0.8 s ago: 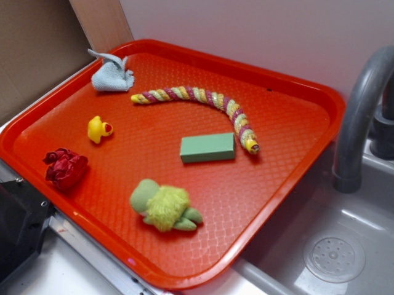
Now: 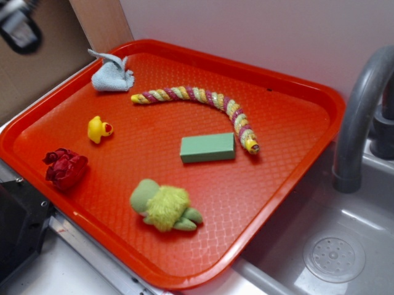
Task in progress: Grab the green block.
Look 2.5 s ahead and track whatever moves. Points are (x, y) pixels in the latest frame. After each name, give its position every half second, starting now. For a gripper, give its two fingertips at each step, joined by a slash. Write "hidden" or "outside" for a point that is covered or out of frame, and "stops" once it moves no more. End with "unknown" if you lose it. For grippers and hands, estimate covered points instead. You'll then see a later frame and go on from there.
robot's right gripper: outside/(16, 23) (126, 45)/(127, 72) (190, 86)/(192, 120) (211, 117)/(213, 153) (218, 124)/(221, 158) (214, 129)/(215, 154)

